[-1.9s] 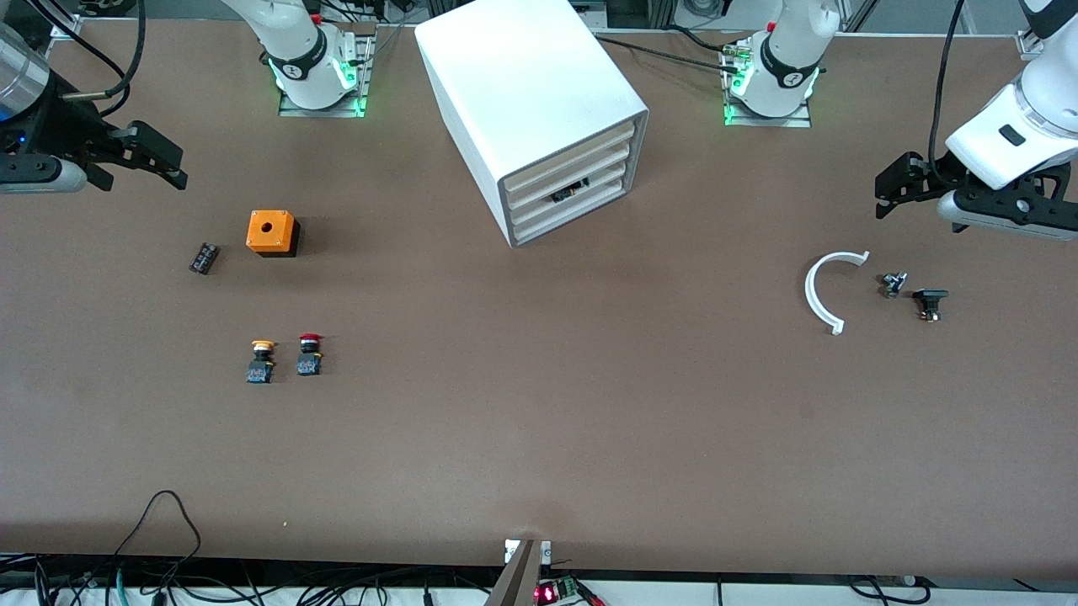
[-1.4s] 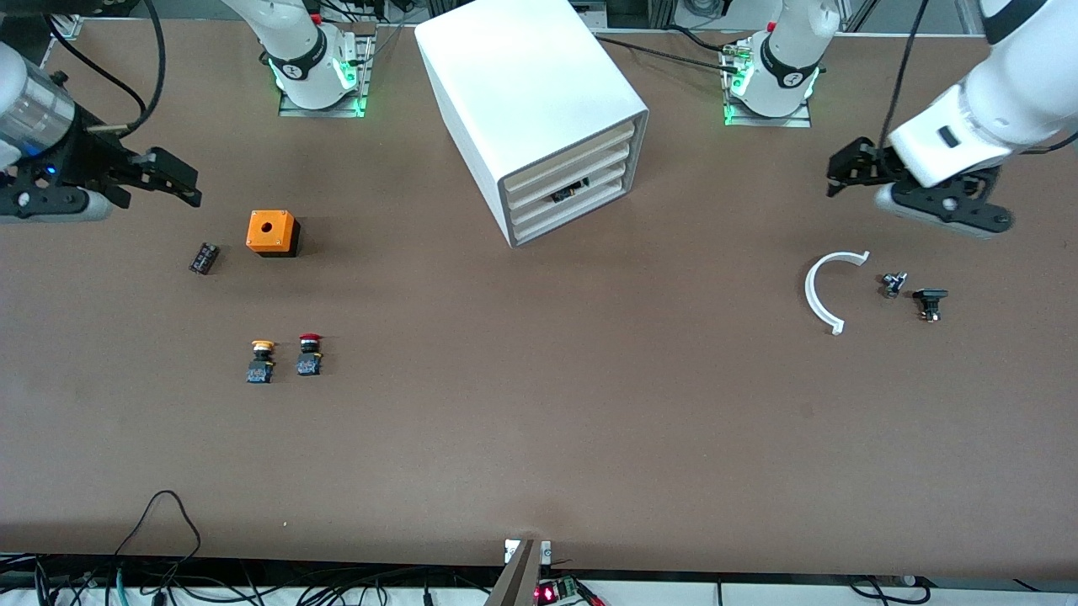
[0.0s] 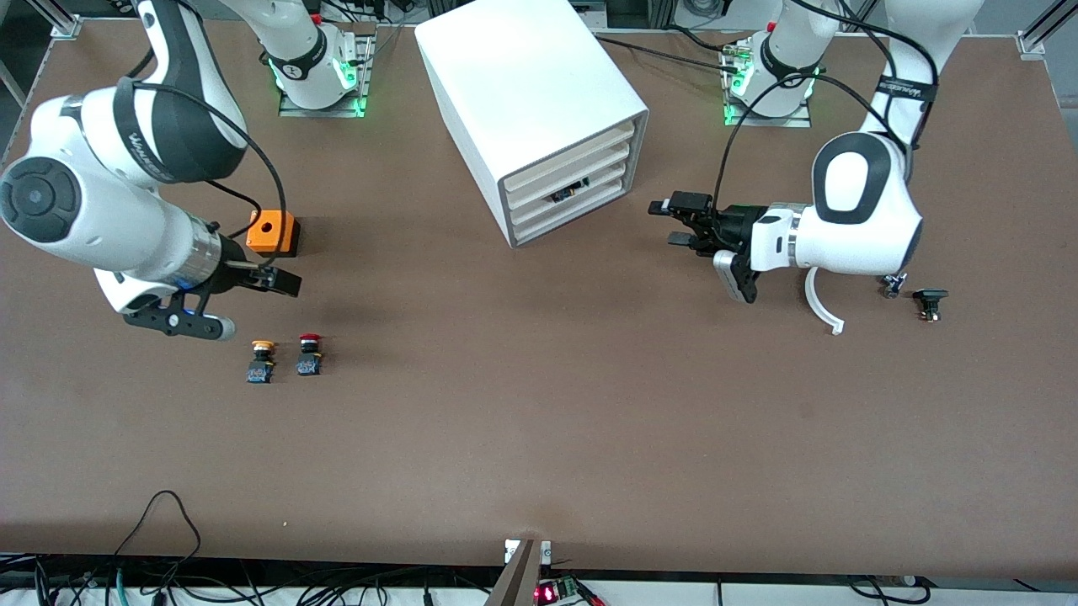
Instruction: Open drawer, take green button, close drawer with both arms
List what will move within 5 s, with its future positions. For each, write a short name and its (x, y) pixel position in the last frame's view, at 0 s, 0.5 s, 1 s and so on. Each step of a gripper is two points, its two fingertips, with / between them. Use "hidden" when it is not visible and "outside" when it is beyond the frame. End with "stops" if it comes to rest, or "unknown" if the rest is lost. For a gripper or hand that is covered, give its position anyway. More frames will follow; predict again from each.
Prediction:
green push button: (569, 190) (569, 190) (569, 190) (569, 190) (569, 190) (573, 197) (588, 223) (603, 248) (615, 268) stops
white drawer: (541, 153) (541, 153) (541, 153) (541, 153) (541, 153) (545, 160) (560, 184) (574, 208) (584, 227) stops
robot's left gripper: (650, 209)/(667, 237) (635, 197)/(643, 215) (621, 196)/(626, 210) (611, 188)/(615, 201) (602, 176)/(605, 187) (592, 174)/(593, 180) (599, 191)/(600, 194) (630, 239)/(631, 241) (643, 262)/(646, 271) (669, 264)/(681, 281) (716, 267)/(746, 282)
robot's right gripper: (239, 280)/(293, 291) (294, 298)/(344, 318) (337, 314)/(382, 340) (368, 324)/(410, 352) (396, 330)/(436, 363) (419, 332)/(455, 367) (466, 320)/(500, 358) (505, 301)/(535, 341) (554, 271)/(583, 311) (573, 259)/(600, 296) (583, 264)/(608, 300)

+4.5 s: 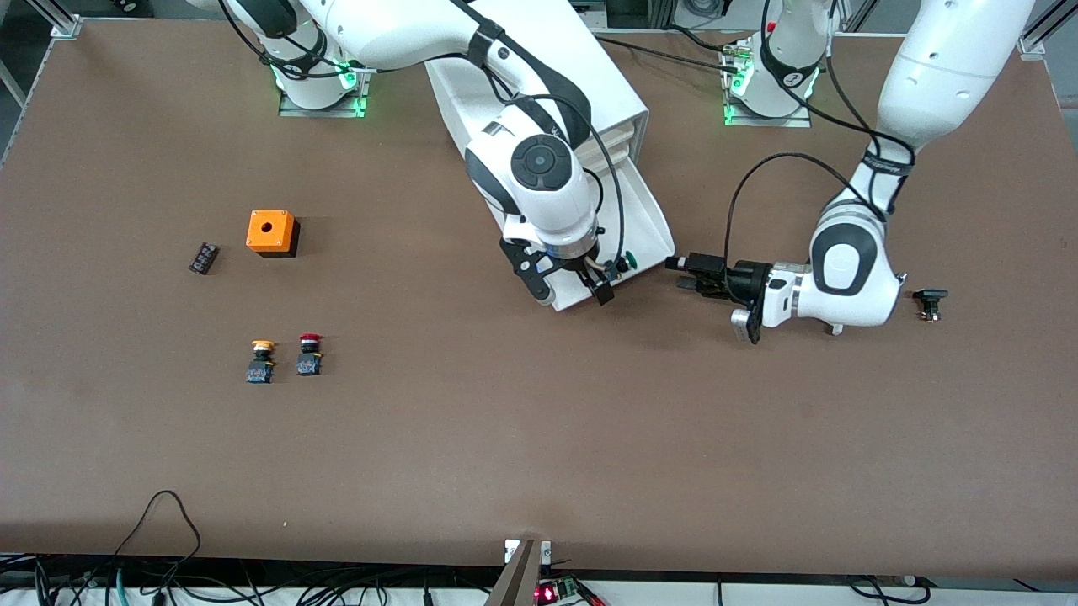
green push button: (615, 268) (615, 268) (615, 268) (615, 268) (610, 268) (583, 279) (538, 299) (486, 316) (422, 329) (367, 341) (349, 349)
white drawer: (584, 227) (584, 227) (584, 227) (584, 227) (584, 227) (584, 227) (584, 227) (583, 224) (578, 215) (565, 192) (546, 161)
robot's left gripper: (666, 264)/(677, 281) (711, 266)/(739, 281) (764, 280)/(806, 296) (771, 283)/(815, 297) (770, 283)/(814, 297) (755, 296)/(804, 296) (686, 313)/(731, 302) (638, 303)/(679, 288) (617, 289)/(658, 274) (592, 258)/(632, 245) (568, 225)/(609, 215)
robot's right gripper: (572, 260)/(599, 297) (583, 264)/(608, 300) (588, 258)/(612, 293) (595, 268)/(608, 287) (594, 269)/(605, 285) (577, 281)/(591, 296) (527, 313)/(544, 326) (457, 330)/(478, 339) (397, 350)/(419, 354) (350, 362)/(372, 361) (336, 370)/(356, 368)

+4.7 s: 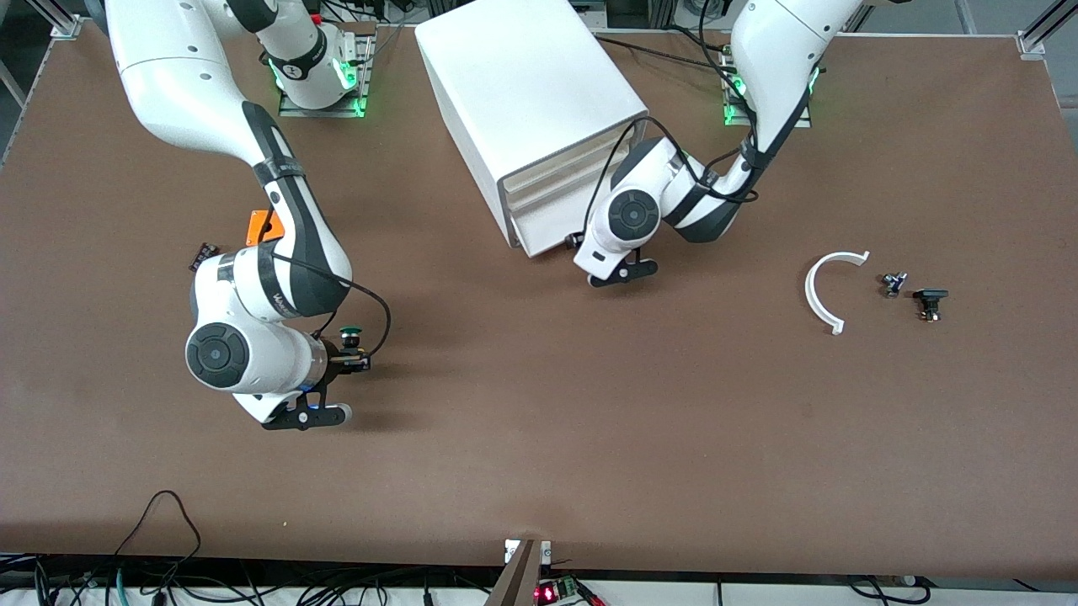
white drawer: (552, 172) (542, 156) stops
robot's left gripper: (579, 240)/(620, 230) (562, 218)/(602, 208) (558, 211)/(598, 199) (578, 230)/(620, 215) (643, 255)/(694, 243) (751, 267)/(807, 271) (885, 229)/(951, 242) (911, 200)/(982, 213) (910, 221)/(979, 233) stops
robot's right gripper: (339, 367)/(360, 366) (338, 369)/(358, 366) (344, 367)/(363, 365) (329, 369)/(361, 366) (273, 367)/(321, 365) (218, 347)/(271, 348) (176, 285)/(233, 286) (117, 219)/(183, 221) (89, 189)/(159, 192) stops

